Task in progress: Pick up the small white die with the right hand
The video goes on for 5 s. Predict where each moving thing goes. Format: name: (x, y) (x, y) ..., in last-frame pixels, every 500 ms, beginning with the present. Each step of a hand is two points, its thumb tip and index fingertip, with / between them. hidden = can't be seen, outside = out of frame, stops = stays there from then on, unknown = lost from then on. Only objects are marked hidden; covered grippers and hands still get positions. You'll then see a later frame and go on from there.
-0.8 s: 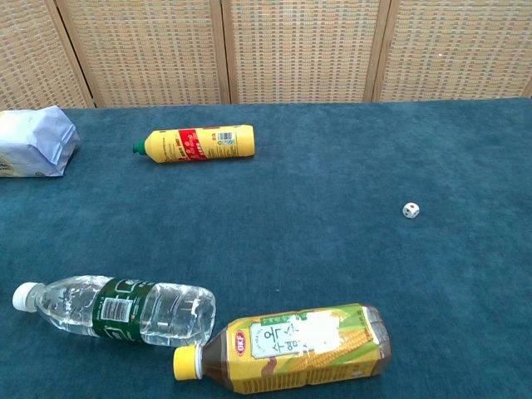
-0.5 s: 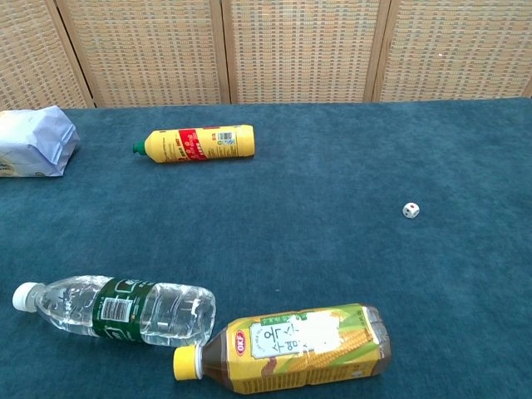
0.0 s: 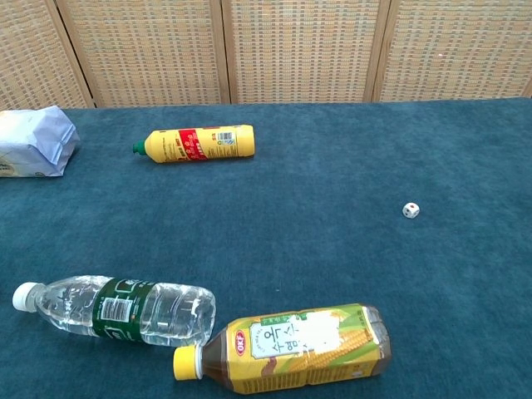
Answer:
five-fingered robot hand: outside outside outside (497, 136)/(471, 85) (470, 169)/(453, 136) (444, 193)/(432, 171) (429, 205)/(418, 185) (420, 213)/(408, 194) (416, 215)/(405, 197) (413, 217)/(404, 201) (413, 218)/(404, 203)

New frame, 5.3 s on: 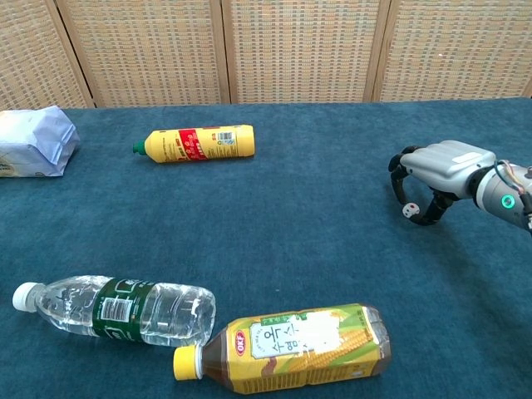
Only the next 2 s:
small white die: (411, 210) (411, 210) (416, 198) (431, 157) (446, 196)
five-fingered robot hand: (412, 218)/(405, 204) (412, 216)/(407, 205) (417, 203)/(411, 192) (432, 164)/(426, 150) (442, 145)/(425, 121)

